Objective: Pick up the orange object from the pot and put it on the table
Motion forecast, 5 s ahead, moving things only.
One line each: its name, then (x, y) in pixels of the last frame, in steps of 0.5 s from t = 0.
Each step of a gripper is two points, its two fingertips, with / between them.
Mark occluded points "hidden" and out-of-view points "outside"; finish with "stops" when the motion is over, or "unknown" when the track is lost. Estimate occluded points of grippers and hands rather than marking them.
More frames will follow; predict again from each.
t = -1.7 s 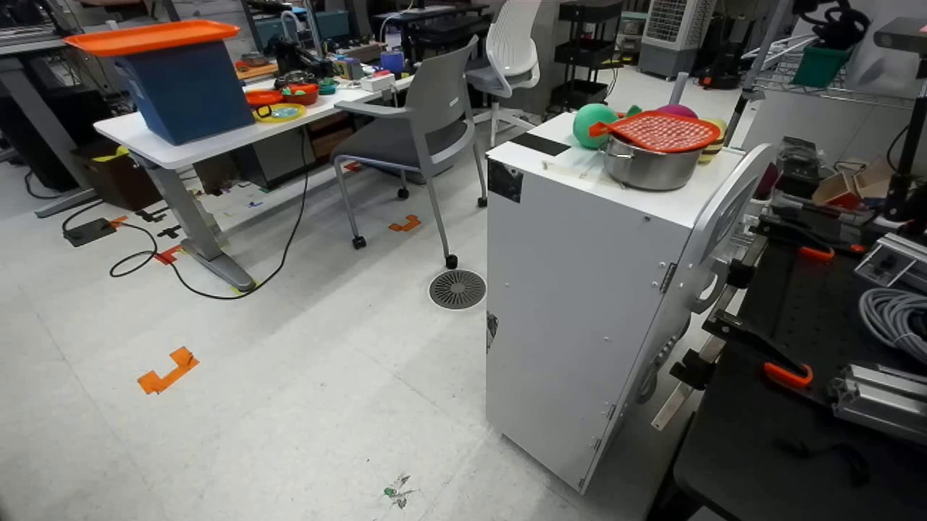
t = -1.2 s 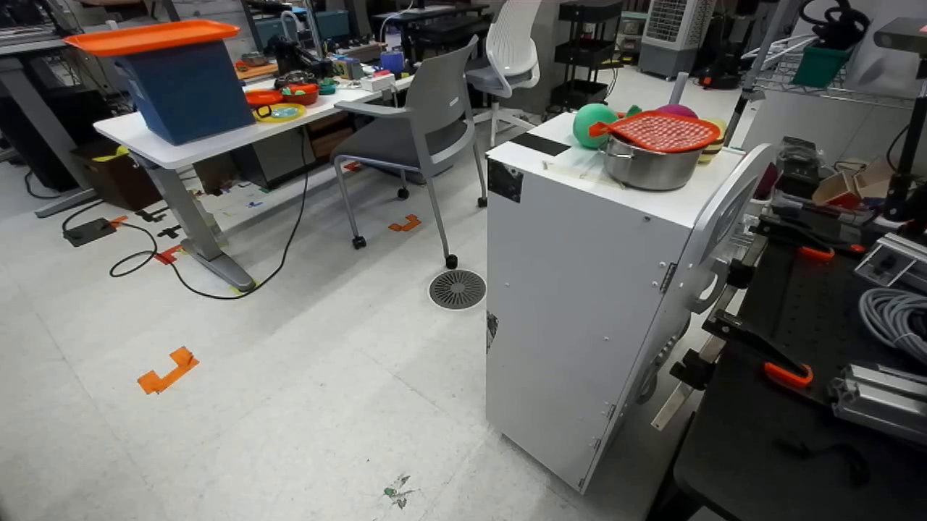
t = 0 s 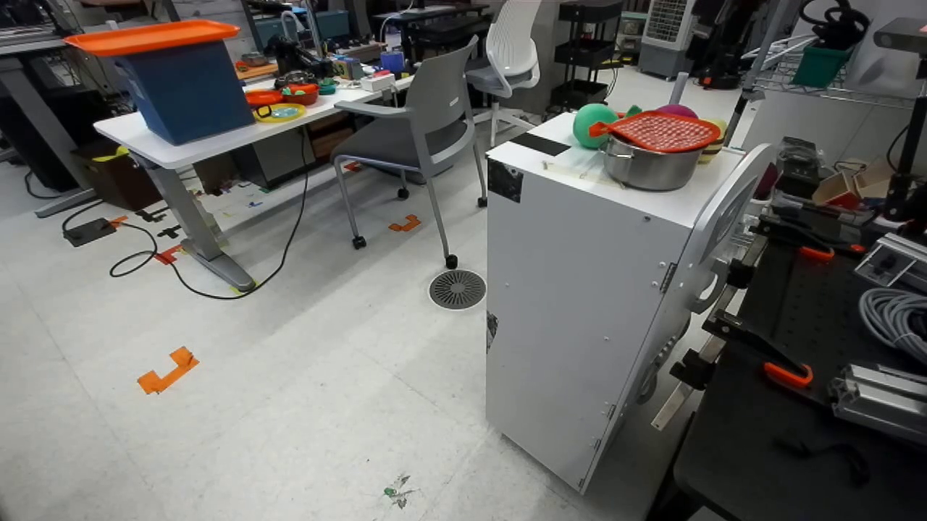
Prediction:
gripper: (726, 45)/(695, 60) (731, 73)/(700, 84) (741, 87)/(710, 99) (743, 101)/(712, 115) (738, 109)/(707, 122) (726, 121)/(713, 127) (723, 126)/(722, 126) (726, 122)/(715, 127) (737, 110)/(707, 123) (740, 111)/(705, 125) (736, 117)/(703, 132)

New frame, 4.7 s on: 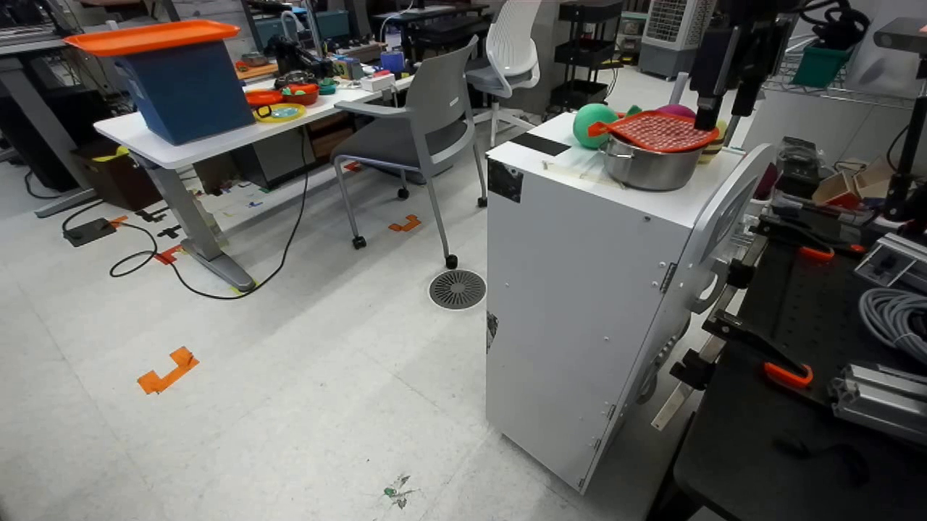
orange plastic strainer: (660, 132) (661, 132) (662, 132) (663, 134) (657, 119) (660, 99) (663, 84) (665, 68) (666, 59) (666, 59) (668, 80)
gripper: (739, 115)/(705, 130) (731, 122)/(703, 134) (720, 132)/(712, 135) (716, 133)/(715, 133) (710, 115)/(709, 115) (717, 78)/(716, 78) (720, 66)/(720, 66) (721, 51)/(721, 51) (726, 38)/(726, 38) stops

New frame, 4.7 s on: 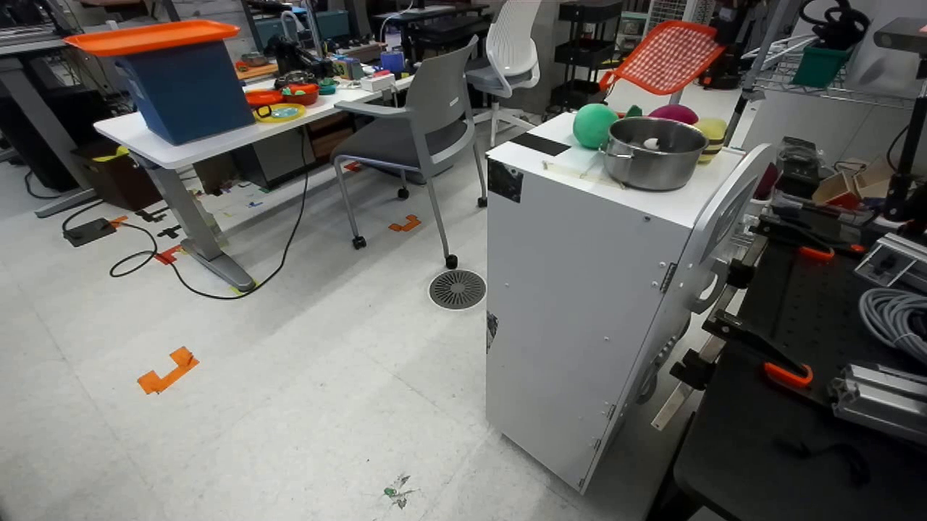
orange plastic strainer: (666, 59) (669, 91) (671, 106) stops
gripper: (724, 43)/(723, 43) (734, 39)/(717, 41) (751, 29)/(708, 33) (764, 24)/(717, 31) outside/(768, 1) outside outside stops

